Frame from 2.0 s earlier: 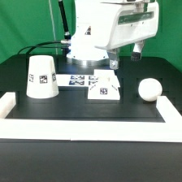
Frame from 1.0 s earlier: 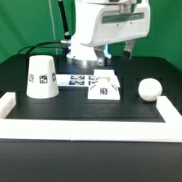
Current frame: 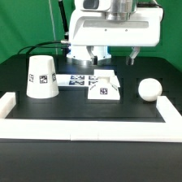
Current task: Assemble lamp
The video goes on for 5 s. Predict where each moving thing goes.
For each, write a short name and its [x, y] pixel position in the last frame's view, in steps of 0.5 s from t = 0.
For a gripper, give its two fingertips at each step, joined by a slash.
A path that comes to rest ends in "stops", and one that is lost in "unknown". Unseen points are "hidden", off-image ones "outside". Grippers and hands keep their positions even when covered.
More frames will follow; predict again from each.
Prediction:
white lamp base: [104, 86] [104, 86] [104, 86] [104, 86] [104, 86] [104, 87] [104, 87] [109, 93] [115, 98] [117, 101] [126, 104]
gripper: [97, 64]/[126, 64] [92, 69]/[120, 69] [90, 68]/[118, 69] [90, 71]/[116, 71] [91, 76]/[116, 76] [94, 77]/[114, 77] [94, 77]/[114, 77] [97, 82]/[118, 82] [104, 89]/[127, 88] [104, 89]/[127, 88] [117, 97]/[142, 96]

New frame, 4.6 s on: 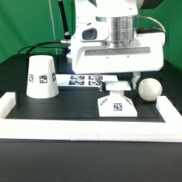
white lamp base: [117, 101] [128, 105] [140, 109] [149, 112] stops
gripper: [105, 90]/[127, 89] [121, 99]/[146, 97] [135, 103]/[161, 101] [137, 106]/[164, 104] [134, 106]/[167, 104] [124, 89]/[156, 87] [125, 84]/[156, 83] [136, 82]/[166, 81] [141, 84]/[170, 82] [136, 83]/[163, 82] [137, 81]/[164, 80]

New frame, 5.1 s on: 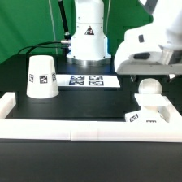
white lamp bulb: [150, 90] [150, 90] [149, 90] [147, 90] [147, 90] [146, 80] [145, 70] [146, 66] [145, 59] [144, 64] [144, 65]
gripper: [137, 81]/[165, 81] [136, 88]/[162, 88] [134, 89]/[160, 89] [133, 91]/[159, 92] [135, 91]/[156, 92] [133, 85]/[154, 84] [132, 70]/[154, 68] [132, 73]/[155, 70] [132, 62]/[157, 60] [130, 66]/[155, 65] [135, 63]/[158, 62]

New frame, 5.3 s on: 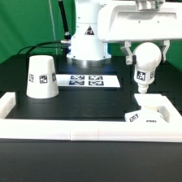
white lamp base: [149, 112] [149, 112] [149, 112] [149, 112] [149, 112] [148, 112] [143, 112] [145, 112] [145, 112] stops
white lamp bulb: [146, 65] [144, 63] [146, 61] [142, 57] [150, 61] [154, 66] [151, 70] [152, 74] [153, 76] stops
gripper: [134, 64]/[157, 63] [134, 60]/[155, 60] [135, 57]/[156, 58] [130, 51]/[152, 54] [139, 56]/[160, 58] [144, 62]/[165, 63] [140, 64]/[161, 66] [142, 71]/[163, 72] [140, 71]/[165, 73] [138, 70]/[163, 72] [138, 64]/[163, 67]

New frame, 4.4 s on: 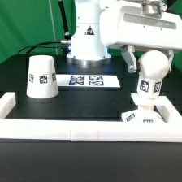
gripper: [138, 71]/[163, 73] [138, 65]/[163, 67] [138, 68]/[164, 69] [141, 74]/[166, 70] [142, 73]/[168, 68] [142, 69]/[164, 65] [142, 69]/[164, 66] [137, 67]/[167, 67] [137, 66]/[166, 69] [141, 64]/[166, 70] [142, 63]/[169, 71]

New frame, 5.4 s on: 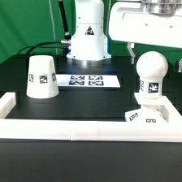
white lamp bulb: [152, 77] [152, 77] [153, 77] [153, 77] [154, 77] [154, 77] [155, 77] [155, 77] [154, 78] [153, 79] [153, 79]
gripper: [140, 65]/[174, 70] [138, 67]/[174, 68] [137, 70]/[167, 66] [139, 71]/[165, 66] [141, 70]/[163, 66] [140, 69]/[168, 68] [142, 67]/[172, 70] [146, 65]/[171, 71] [149, 66]/[174, 71] [143, 67]/[179, 70] [140, 70]/[175, 69]

